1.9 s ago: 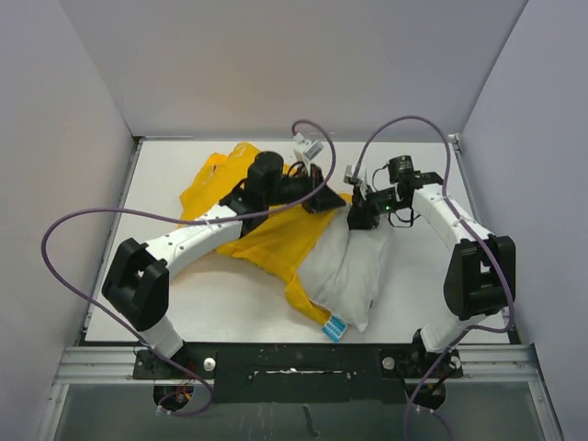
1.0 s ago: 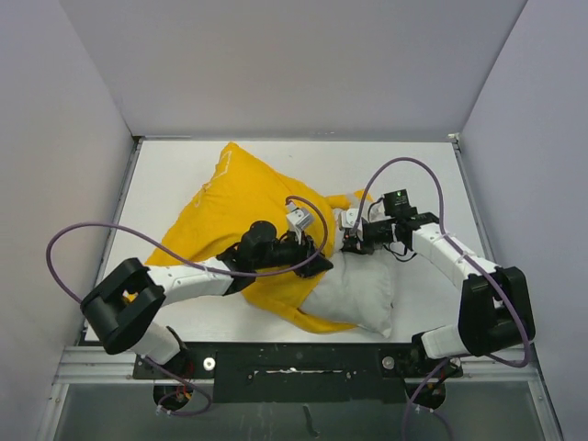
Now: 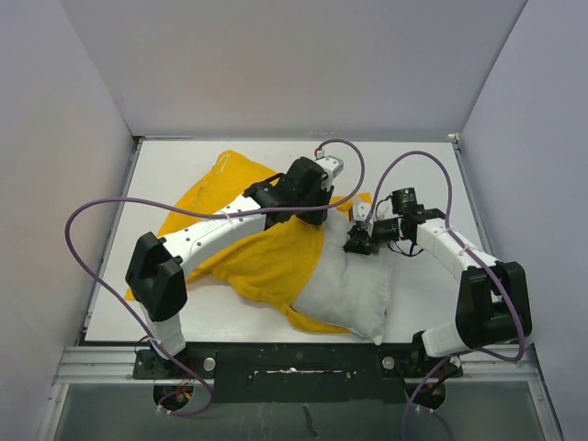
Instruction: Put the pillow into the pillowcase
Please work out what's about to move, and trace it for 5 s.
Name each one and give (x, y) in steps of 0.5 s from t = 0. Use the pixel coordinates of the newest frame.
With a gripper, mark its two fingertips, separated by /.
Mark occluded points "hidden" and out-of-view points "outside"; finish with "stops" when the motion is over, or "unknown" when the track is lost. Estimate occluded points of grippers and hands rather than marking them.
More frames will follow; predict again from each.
white pillow: (322, 266) (331, 245) (326, 262) (329, 263) (356, 233) (339, 248) (366, 195) (352, 230) (351, 221) (347, 227) (346, 229)
yellow pillowcase: (250, 234) (263, 232) (266, 225) (265, 225) (282, 225) (269, 226) (282, 205) (274, 189) (263, 197) (258, 199) (255, 199)
robot's left gripper: (323, 215)/(326, 217) (344, 193)/(346, 194) (343, 233)/(344, 233) (345, 237)/(346, 237) (364, 179)/(365, 180) (346, 226)/(346, 226) (360, 136)/(360, 137) (353, 243)/(353, 244) (345, 260)/(346, 261) (339, 259)/(339, 260) (327, 244)/(328, 245)
robot's right gripper: (339, 249)/(338, 245) (342, 210)/(342, 206) (363, 246)/(365, 226) (384, 251)/(391, 225) (375, 202)/(376, 200) (362, 238)/(363, 236) (362, 163)/(363, 160) (358, 234)/(358, 230) (384, 247)/(385, 217) (371, 236)/(371, 229) (366, 252)/(369, 224)

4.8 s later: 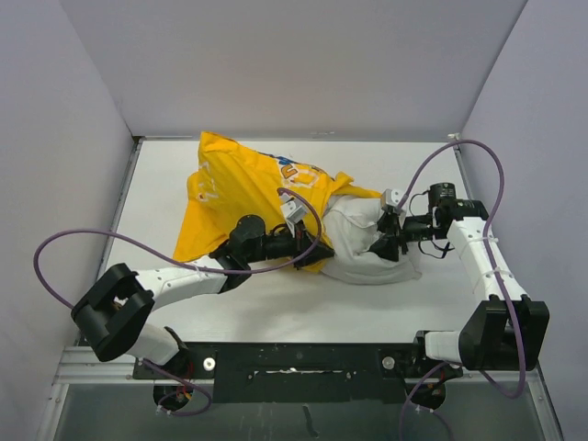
robot's left gripper: (333, 252)/(334, 253) (324, 241)/(325, 242) (334, 247)/(335, 248) (330, 251)/(330, 252) (330, 250)/(331, 251) (328, 249)/(329, 250) (327, 245)/(328, 245) (329, 241)/(329, 242) (332, 246)/(333, 247) (328, 244)/(329, 245) (328, 249)/(329, 250)
robot's right gripper: (364, 252)/(365, 237) (376, 241)/(388, 209) (380, 234)/(395, 204) (384, 232)/(401, 203) (384, 233)/(401, 203) (384, 234)/(400, 204) (382, 247)/(394, 213) (384, 249)/(395, 214) (386, 239)/(396, 203) (377, 241)/(383, 204) (376, 238)/(382, 201)

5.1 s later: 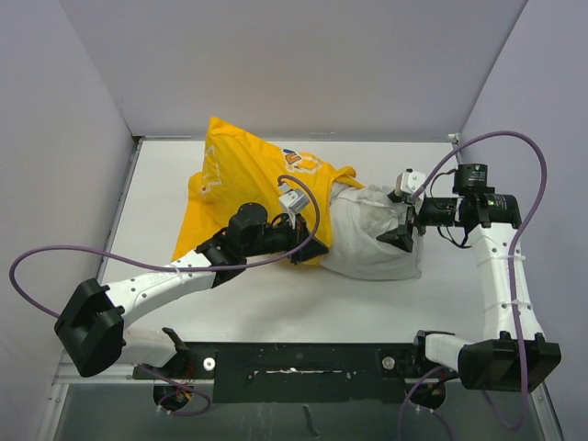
white pillow: (346, 223) (345, 225) (345, 226) (342, 228) (340, 229) (340, 230) (351, 227) (354, 238) (351, 233) stops
yellow pillowcase: (255, 191) (254, 194) (254, 192) (253, 190) (257, 197) (259, 199) (267, 206) (270, 233) (262, 228) (262, 225) (262, 221)
robot's left gripper: (328, 249)/(329, 250) (329, 252)/(330, 253) (330, 249)/(331, 249) (332, 234)/(336, 238) (305, 173)/(324, 185) (312, 188)/(323, 197) (338, 194)/(339, 195) (350, 203)/(355, 206) (312, 181)/(334, 198) (316, 250)/(342, 270) (296, 232)/(323, 239)
robot's right gripper: (376, 238)/(382, 200) (362, 241)/(365, 204) (367, 230)/(372, 195) (353, 244)/(353, 240) (354, 249)/(354, 245) (354, 249)/(354, 244) (357, 238)/(358, 234) (359, 222)/(360, 218) stops

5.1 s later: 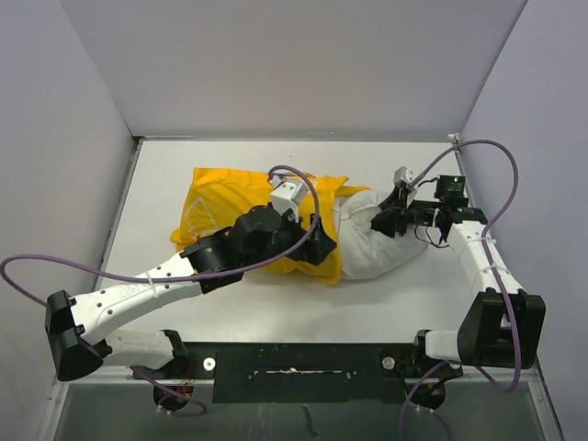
white pillow: (351, 232) (351, 232) (351, 232) (355, 221) (361, 224) (371, 214) (390, 197) (390, 197) (390, 197) (390, 197) (383, 198)
yellow pillowcase: (262, 220) (262, 220) (262, 220) (268, 212) (288, 185) (301, 178) (310, 171) (311, 171) (311, 171) (311, 172) (305, 176)
robot's left gripper: (308, 233)/(335, 243) (318, 225)/(334, 229) (335, 223)/(337, 224) (354, 157)/(355, 158) (372, 192)/(377, 195) (320, 201)/(335, 216) (309, 267)/(326, 275) (338, 243)/(353, 240) (354, 236)/(367, 230) (359, 232)/(360, 232) (368, 240)/(369, 240)
robot's right gripper: (362, 223)/(364, 217) (363, 223)/(364, 216) (362, 224)/(363, 218) (361, 186)/(362, 180) (382, 205)/(386, 200) (416, 192)/(439, 169) (386, 228)/(394, 191) (381, 245)/(393, 213) (387, 236)/(404, 206) (390, 234)/(408, 205) (380, 214)/(381, 213)

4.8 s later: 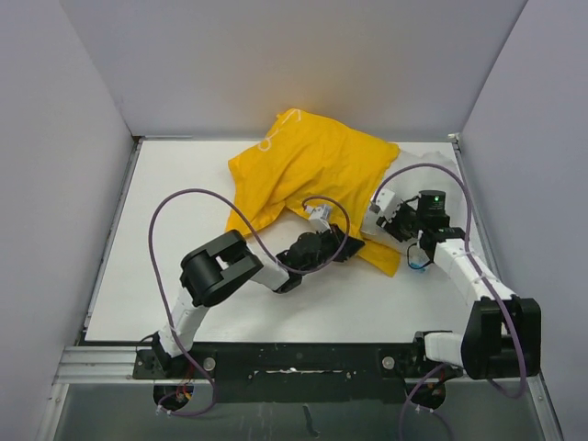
white pillow: (389, 197) (373, 200) (362, 208) (360, 209) (360, 209) (359, 212) (359, 219) (362, 227) (367, 234) (369, 239) (367, 241)
yellow pillowcase: (311, 173) (293, 183) (283, 191) (280, 194) (280, 195) (280, 193) (278, 201) (280, 218) (284, 226) (286, 231) (284, 233)
robot's left gripper: (363, 242)/(364, 242) (368, 234)/(368, 234) (335, 263)/(343, 269) (328, 199)/(339, 204) (333, 207)/(344, 213) (344, 216)/(345, 217) (352, 226)/(353, 227) (355, 233)/(356, 234) (353, 246)/(354, 247) (345, 226)/(354, 236) (351, 199)/(365, 208)
robot's right gripper: (388, 224)/(393, 215) (358, 205)/(359, 203) (370, 235)/(377, 203) (387, 227)/(403, 202) (389, 225)/(407, 203) (382, 223)/(385, 220) (374, 229)/(375, 227) (370, 232)/(371, 230) (401, 223)/(414, 193) (372, 237)/(377, 224) (371, 229)/(372, 227)

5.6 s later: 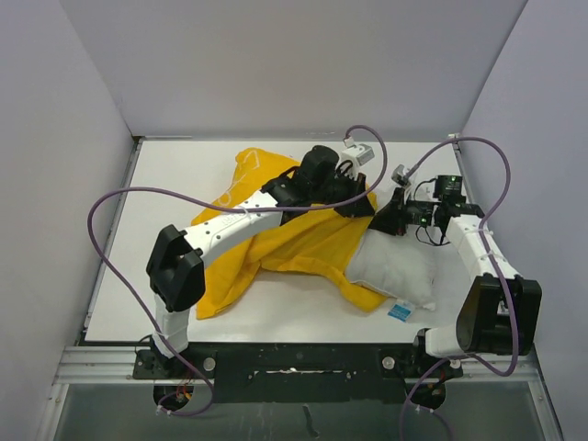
white pillow: (367, 243) (370, 244) (370, 247) (370, 232) (368, 218) (342, 249) (335, 252) (336, 249) (341, 232) (345, 220) (347, 219)
yellow pillowcase: (283, 232) (282, 241) (281, 246) (287, 234) (294, 215) (278, 214) (279, 217) (277, 215) (276, 202) (274, 197) (272, 204)
robot's left gripper: (374, 212)/(375, 213) (364, 222)/(365, 222) (357, 231)/(358, 232) (359, 211)/(359, 211) (382, 159)/(382, 160) (335, 230)/(351, 243) (334, 178)/(355, 192) (348, 187)/(349, 188) (347, 182)/(348, 183) (341, 248)/(342, 249) (337, 253)/(338, 254)
robot's right gripper: (365, 224)/(366, 222) (369, 222)/(373, 212) (419, 210)/(435, 184) (382, 222)/(383, 221) (381, 173)/(383, 170) (365, 241)/(365, 238) (357, 248)/(357, 245) (355, 243)/(355, 240) (357, 205)/(357, 201) (371, 272)/(365, 242) (381, 245)/(387, 212)

